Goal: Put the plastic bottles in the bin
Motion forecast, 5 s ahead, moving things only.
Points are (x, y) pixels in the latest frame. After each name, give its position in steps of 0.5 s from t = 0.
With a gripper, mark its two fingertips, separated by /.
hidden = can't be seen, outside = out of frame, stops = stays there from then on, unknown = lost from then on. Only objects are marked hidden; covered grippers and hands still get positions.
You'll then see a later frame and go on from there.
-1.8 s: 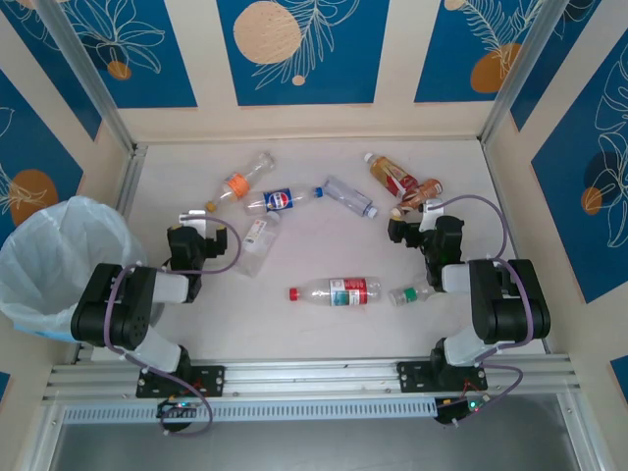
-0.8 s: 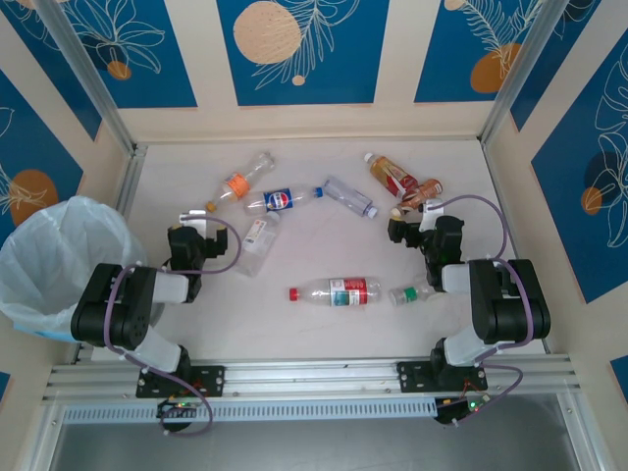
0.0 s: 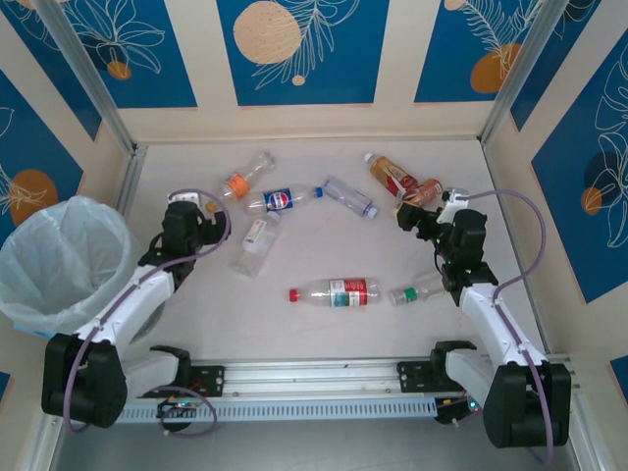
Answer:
clear bottle with white cap: (257, 243) (257, 243) (257, 243) (257, 243) (257, 243) (256, 233) (229, 209) (172, 183) (115, 156) (85, 169) (72, 209)
robot's left gripper: (185, 221)/(221, 216) (227, 247)/(260, 245) (239, 246)/(271, 254) (242, 240)/(271, 249) (249, 242)/(269, 249) (248, 230)/(269, 235) (234, 212)/(256, 215) (191, 178)/(217, 174) (128, 154)/(157, 144) (41, 207)/(64, 185) (54, 274)/(67, 250)
robot's right gripper: (406, 203)/(438, 209) (401, 214)/(429, 220) (398, 215)/(427, 221) (396, 219)/(426, 223) (397, 219)/(426, 224) (387, 211)/(415, 212) (381, 213)/(409, 215) (353, 213)/(382, 204) (341, 203)/(370, 194) (343, 196)/(373, 191) (343, 195)/(373, 190)

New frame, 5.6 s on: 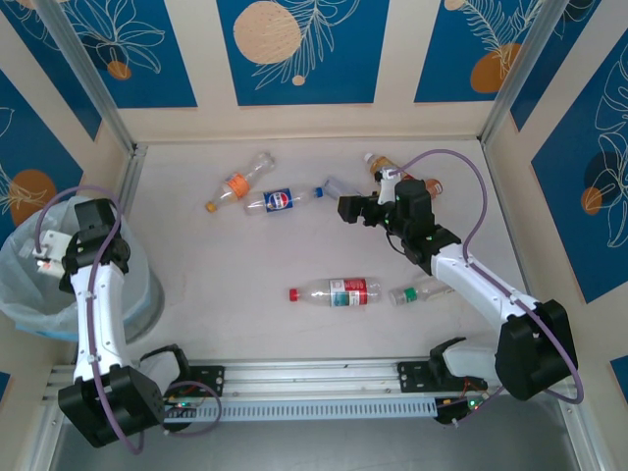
clear bottle with green band: (430, 286) (430, 286) (430, 286) (430, 286) (430, 286) (430, 286) (430, 286) (427, 285) (424, 282) (401, 270) (373, 256)
robot's left gripper: (70, 283)/(82, 254) (72, 280)/(91, 242) (80, 242)/(107, 206) (136, 197)/(170, 176) (210, 181)/(243, 181) (219, 190)/(250, 188) (209, 195)/(242, 193) (194, 198)/(229, 192) (198, 203)/(233, 197) (218, 204)/(250, 201) (259, 207)/(285, 208)
robot's right gripper: (342, 198)/(373, 194) (347, 197)/(378, 194) (350, 197)/(382, 198) (368, 194)/(397, 201) (397, 224)/(425, 244) (436, 247)/(461, 274) (444, 253)/(469, 281) (442, 262)/(461, 283) (443, 262)/(457, 278) (441, 245)/(454, 261) (403, 219)/(417, 232)

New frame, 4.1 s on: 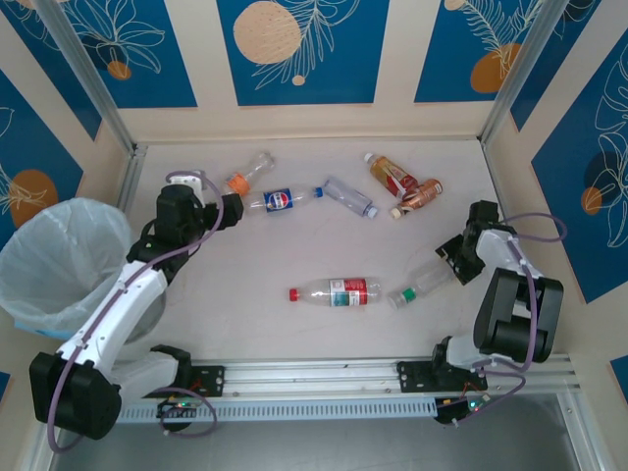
clear bottle with green band: (424, 282) (396, 267) (367, 253) (341, 239) (325, 229) (321, 227) (323, 225) (324, 222) (303, 220) (239, 190) hidden
robot's left gripper: (201, 204)/(235, 199) (224, 205)/(255, 201) (270, 207)/(296, 211) (309, 220)/(332, 234) (321, 219)/(341, 235) (326, 222)/(341, 236) (327, 222)/(339, 232) (326, 219)/(338, 228) (300, 216)/(316, 223) (247, 190)/(268, 195) (142, 179)/(169, 177)
robot's right gripper: (444, 258)/(457, 274) (438, 239)/(451, 256) (394, 216)/(408, 228) (349, 195)/(365, 205) (332, 188)/(349, 196) (328, 189)/(344, 196) (327, 184)/(348, 196) (343, 179)/(368, 196) (358, 203)/(384, 217) (360, 198)/(386, 209) (366, 195)/(392, 207)

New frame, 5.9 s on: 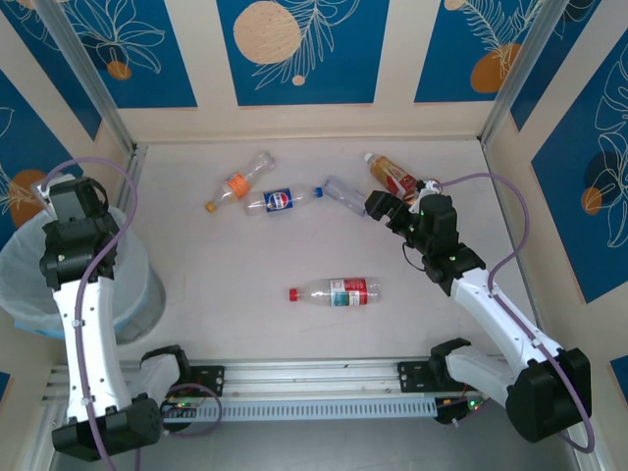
robot's left gripper: (63, 229)/(89, 216) (57, 251)/(81, 234) (66, 262)/(86, 244) (70, 271)/(91, 244) (72, 270)/(103, 235) (74, 229)/(114, 201) (117, 208)/(151, 192) (160, 201)/(191, 192) (180, 200)/(215, 193) (181, 206)/(216, 199) (181, 207)/(216, 200)
robot's right gripper: (373, 196)/(398, 209) (375, 197)/(400, 210) (371, 197)/(397, 211) (370, 198)/(395, 212) (369, 198)/(395, 212) (368, 210)/(396, 222) (342, 254)/(367, 234) (354, 294)/(362, 262) (357, 305)/(358, 273) (358, 308)/(355, 281) (356, 304)/(355, 285)

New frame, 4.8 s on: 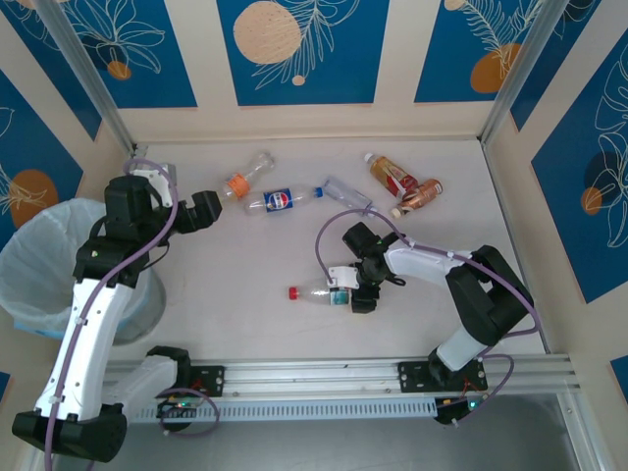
bottle with red cap and label: (336, 291) (333, 288) (323, 254) (316, 228) (302, 233) (298, 232) (293, 231) (274, 229) (244, 221) (204, 197) (141, 212)
robot's left gripper: (180, 206)/(215, 199) (186, 207)/(220, 200) (212, 209)/(240, 200) (250, 212)/(275, 207) (270, 203)/(293, 200) (276, 195)/(291, 194) (281, 190)/(289, 190) (268, 192)/(277, 192) (227, 184)/(239, 184) (186, 140)/(200, 141) (116, 96)/(133, 98)
robot's right gripper: (357, 306)/(355, 284) (353, 304)/(353, 285) (339, 276)/(344, 260) (316, 253)/(325, 243) (301, 258)/(310, 248) (296, 258)/(304, 248) (292, 258)/(305, 243) (301, 236)/(323, 223) (337, 198)/(366, 207) stops

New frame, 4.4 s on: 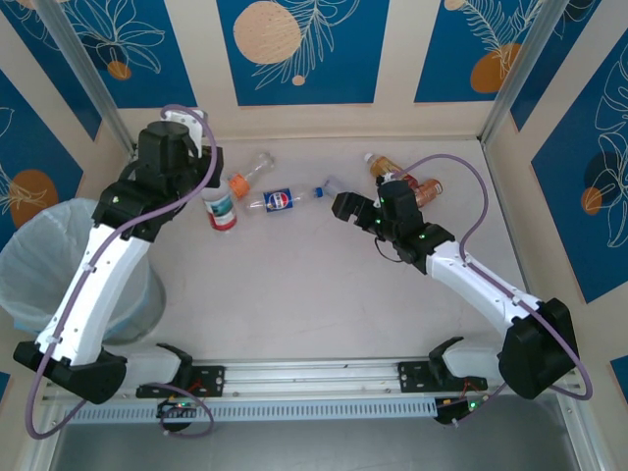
bottle with red cap and label: (217, 194) (153, 209) (90, 224) (27, 238) (41, 259) (56, 280) (62, 288) stops
robot's left gripper: (200, 151)/(214, 152) (126, 103)/(144, 105) (41, 117)/(59, 115) outside/(11, 181) (2, 245)/(13, 235) (7, 268)/(35, 239) (29, 253)/(66, 222) (71, 219)/(105, 188) (130, 176)/(158, 158) (219, 173)/(245, 172) (235, 209)/(261, 207)
robot's right gripper: (339, 202)/(368, 212) (336, 200)/(365, 211) (330, 199)/(359, 210) (317, 194)/(345, 204) (312, 192)/(341, 201) (311, 199)/(340, 206) (312, 201)/(342, 207) (317, 201)/(348, 207) (333, 194)/(365, 199) (338, 202)/(369, 197) (347, 204)/(372, 191)

